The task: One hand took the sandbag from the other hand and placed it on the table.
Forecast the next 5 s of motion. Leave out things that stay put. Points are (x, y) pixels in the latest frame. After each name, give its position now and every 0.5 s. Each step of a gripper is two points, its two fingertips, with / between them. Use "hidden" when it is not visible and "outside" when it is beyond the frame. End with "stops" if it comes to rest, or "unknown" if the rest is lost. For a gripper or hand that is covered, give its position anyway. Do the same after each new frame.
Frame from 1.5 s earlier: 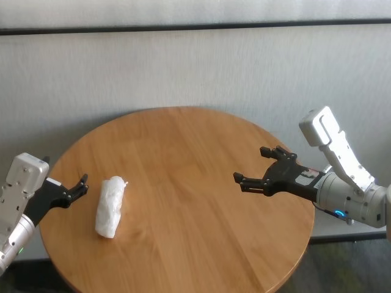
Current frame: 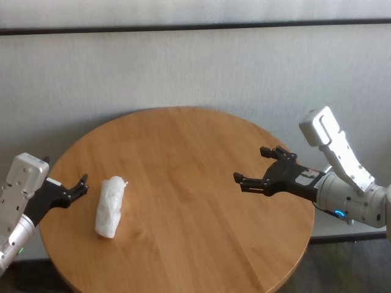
robot's left gripper: (48, 153)/(84, 171) (61, 160)/(95, 179) (83, 182)/(116, 201) (91, 190)/(126, 204) (90, 187)/(124, 199) (90, 191)/(123, 202) (92, 195)/(125, 207) (92, 196)/(124, 207) (92, 196)/(124, 206) (93, 196)/(122, 205) (97, 197)/(118, 204)

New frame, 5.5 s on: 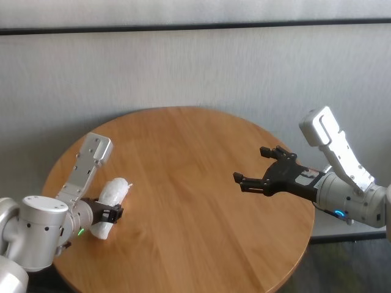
white sandbag: (109, 208) (109, 208) (122, 199) (159, 154) (188, 147) (201, 148) (209, 148) (217, 152) stops
robot's left gripper: (99, 198)/(116, 203) (100, 198)/(116, 203) (114, 181)/(130, 187) (149, 141)/(165, 150) (181, 127)/(197, 138) (192, 134)/(207, 146) (199, 135)/(214, 148) (207, 137)/(222, 151) stops
robot's right gripper: (233, 176)/(258, 153) (233, 176)/(258, 153) (233, 176)/(258, 153) (233, 176)/(258, 153) (233, 176)/(258, 153) (233, 176)/(258, 153) (233, 176)/(258, 153) (233, 176)/(258, 153) (230, 171)/(254, 148) (223, 153)/(246, 130) (229, 147)/(252, 127)

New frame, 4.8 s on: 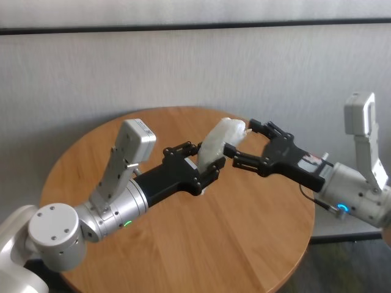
robot's right gripper: (226, 147)/(249, 126) (233, 144)/(254, 130) (237, 135)/(255, 131) (233, 131)/(247, 131) (226, 132)/(240, 134) (217, 131)/(230, 135) (209, 133)/(221, 139) (207, 136)/(219, 141) (209, 135)/(218, 139) stops

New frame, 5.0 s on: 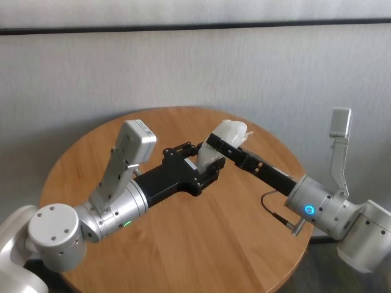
white sandbag: (218, 153) (218, 153) (218, 153) (219, 153) (243, 147) (268, 156) (271, 174) (267, 183) (263, 185) (252, 184) (235, 182)
robot's left gripper: (209, 138)/(223, 152) (209, 138)/(223, 152) (207, 136)/(225, 154) (203, 132)/(229, 158) (201, 132)/(230, 159) (174, 125)/(205, 148) (122, 120)/(156, 135) (110, 121)/(145, 134) (112, 120)/(147, 134) stops
robot's right gripper: (210, 135)/(218, 138) (210, 135)/(218, 138) (210, 134)/(218, 138) (213, 134)/(221, 137) (231, 131)/(242, 133) (250, 140)/(264, 141) (254, 160)/(269, 159) (251, 169)/(267, 168) (247, 172)/(263, 171) (244, 172)/(266, 171) (243, 172)/(268, 170)

